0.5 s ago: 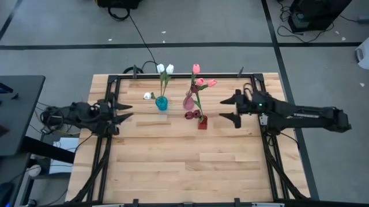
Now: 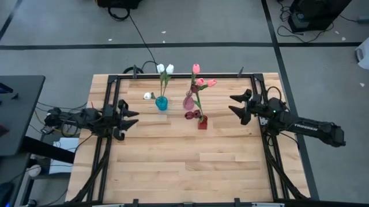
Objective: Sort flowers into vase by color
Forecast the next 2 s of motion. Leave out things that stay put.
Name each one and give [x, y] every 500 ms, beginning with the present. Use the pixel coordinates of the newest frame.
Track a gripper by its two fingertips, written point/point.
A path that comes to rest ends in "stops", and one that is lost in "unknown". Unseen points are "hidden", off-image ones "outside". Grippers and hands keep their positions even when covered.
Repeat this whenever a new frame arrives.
robot's left gripper: [139, 114]/[139, 120] [143, 127]/[141, 133] stops

